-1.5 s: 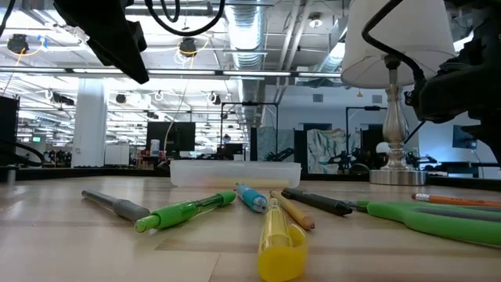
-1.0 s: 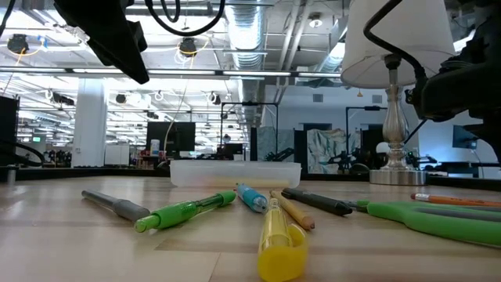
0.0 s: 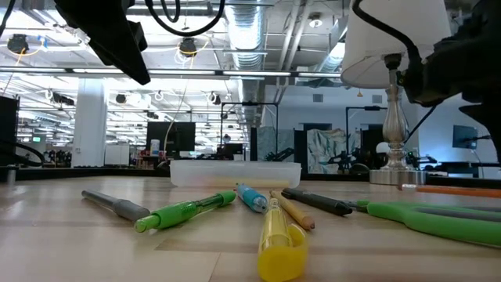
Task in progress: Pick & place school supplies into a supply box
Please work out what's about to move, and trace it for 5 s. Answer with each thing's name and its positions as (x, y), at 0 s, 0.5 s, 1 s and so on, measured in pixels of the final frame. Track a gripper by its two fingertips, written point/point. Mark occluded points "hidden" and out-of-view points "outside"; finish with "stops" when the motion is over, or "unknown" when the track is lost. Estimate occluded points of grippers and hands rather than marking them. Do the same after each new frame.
orange pencil: (474, 192) (398, 159) (321, 126) (272, 111) (262, 123) (253, 135) (246, 151) (243, 173) (241, 182) stops
robot's left gripper: (149, 81)/(144, 71) (145, 84)/(140, 75) (114, 86)/(107, 77) (71, 68)/(63, 55) (54, 58)/(48, 41) (53, 61)/(47, 44) (55, 61)/(49, 45) (66, 59)/(58, 46) (103, 65)/(91, 58) (119, 107)/(95, 100) (135, 127)/(109, 122)
robot's right gripper: outside (431, 152)/(431, 152) (302, 105)/(302, 105) (251, 100)/(251, 100) (237, 120)/(237, 120) (246, 143)/(246, 143) (246, 143)/(249, 142) (240, 109)/(244, 111) (274, 46)/(277, 51) outside outside

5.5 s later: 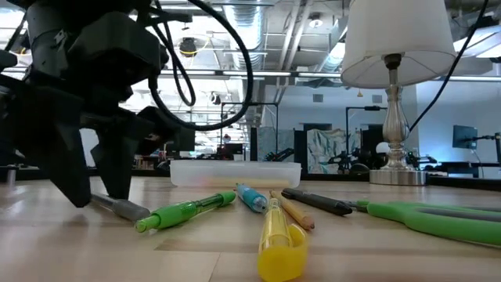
gray pen: (115, 204) (108, 203) (101, 201) (94, 199) (86, 201) (86, 200) (86, 200) (86, 199) (86, 199) (89, 199) (91, 198)
robot's left gripper: (120, 205)/(87, 206) (111, 224)/(88, 228) (93, 229)/(83, 230) (71, 232)/(66, 232) (58, 223)/(41, 225) (75, 218)/(58, 222) (99, 212)/(86, 215) (98, 212)/(84, 215) (101, 211)/(93, 213) (105, 210)/(101, 211) (106, 209)/(103, 210)
robot's right gripper: outside outside outside outside outside/(398, 0) outside/(398, 0) outside/(386, 7) (379, 2)/(382, 9) stops

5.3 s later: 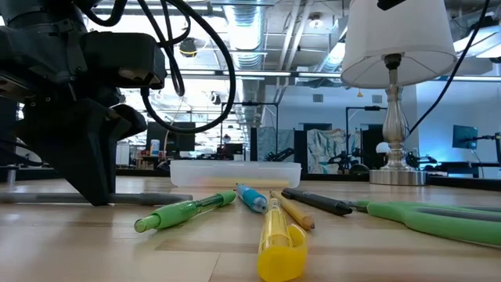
gray pen: (92, 198) (113, 181) (134, 165) (157, 150) (193, 142) (228, 134) hidden hidden hidden hidden hidden
robot's left gripper: (107, 209)/(103, 210) (108, 209)/(105, 209) (125, 194)/(123, 194) (177, 143)/(176, 143) (222, 132)/(222, 132) (233, 135)/(234, 135) (234, 135)/(234, 136) (226, 140)/(229, 138) (206, 93)/(199, 82) (170, 62)/(163, 52) (128, 46)/(122, 32)
robot's right gripper: (378, 2)/(381, 9) (378, 1)/(381, 8) (378, 2)/(382, 9) (378, 2)/(382, 9) (375, 2)/(378, 9) (364, 4)/(368, 11) (361, 4)/(366, 11) (362, 5)/(366, 12) (347, 47)/(353, 58) (322, 119)/(330, 126) (307, 172)/(316, 177)

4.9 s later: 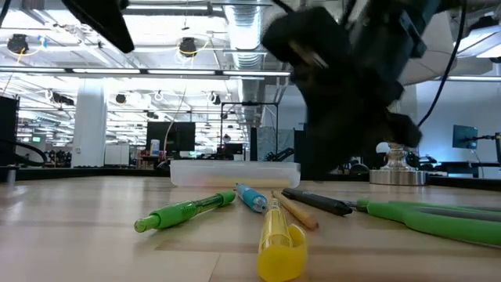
black pen: (316, 201) (316, 201) (318, 201) (358, 200) (373, 199) (371, 199) (379, 199) (386, 199) stops
green-handled scissors: (423, 217) (423, 217) (426, 215) (451, 209) (464, 207) (460, 206) stops
robot's left gripper: (134, 50)/(127, 37) (120, 41)/(114, 26) (127, 40)/(121, 26) (125, 42)/(119, 30) (126, 43)/(122, 33) (128, 43)/(124, 33) (127, 44)/(123, 33) (127, 47)/(123, 38) (129, 49)/(126, 40) stops
robot's right gripper: (309, 174)/(318, 179) (297, 167)/(318, 176) (293, 193)/(315, 199) (336, 208)/(348, 208) (353, 207)/(363, 205) (319, 197)/(332, 196) (344, 197)/(357, 192) (344, 186)/(360, 182) (353, 191)/(365, 187) (365, 203)/(376, 199) (358, 200)/(370, 197)

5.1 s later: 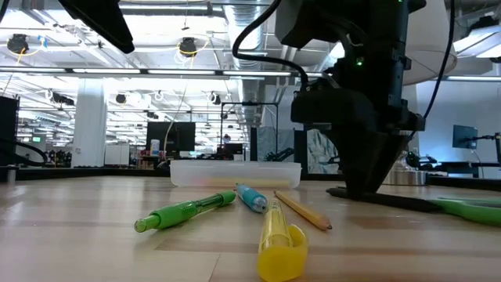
black pen: (384, 200) (379, 200) (388, 201) (396, 201) (390, 200) (389, 200) (387, 201) (374, 201) (366, 199) (361, 197) (357, 196)
robot's right gripper: (359, 200)/(371, 197) (360, 201)/(373, 198) (363, 200)/(376, 197) (373, 198)/(392, 192) (369, 199)/(387, 194) (372, 202)/(390, 198) (373, 209)/(385, 207) (355, 203)/(362, 202) (354, 202)/(357, 202) (347, 199)/(351, 199) (347, 199)/(351, 199)

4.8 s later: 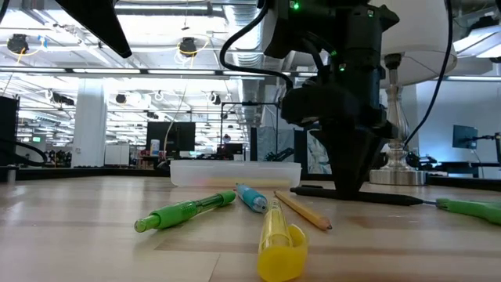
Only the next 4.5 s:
black pen: (357, 196) (357, 196) (356, 196) (355, 196) (357, 189) (355, 159) (295, 124) (261, 119) (243, 122) (250, 136)
robot's left gripper: (129, 55)/(126, 51) (130, 55)/(126, 51) (132, 54)/(129, 50) (133, 54)/(130, 50) (133, 54)/(130, 50) (128, 56)/(125, 54) (106, 55)/(102, 54) (97, 49)/(93, 46) (100, 48)/(99, 44) (103, 46)/(103, 42)
robot's right gripper: (347, 199)/(351, 199) (348, 199)/(350, 198) (348, 199)/(351, 199) (346, 199)/(348, 199) (353, 199)/(355, 199) (348, 163)/(349, 163) (281, 116)/(283, 117) (251, 123)/(252, 123) (241, 126)/(242, 126) (247, 136)/(249, 136)

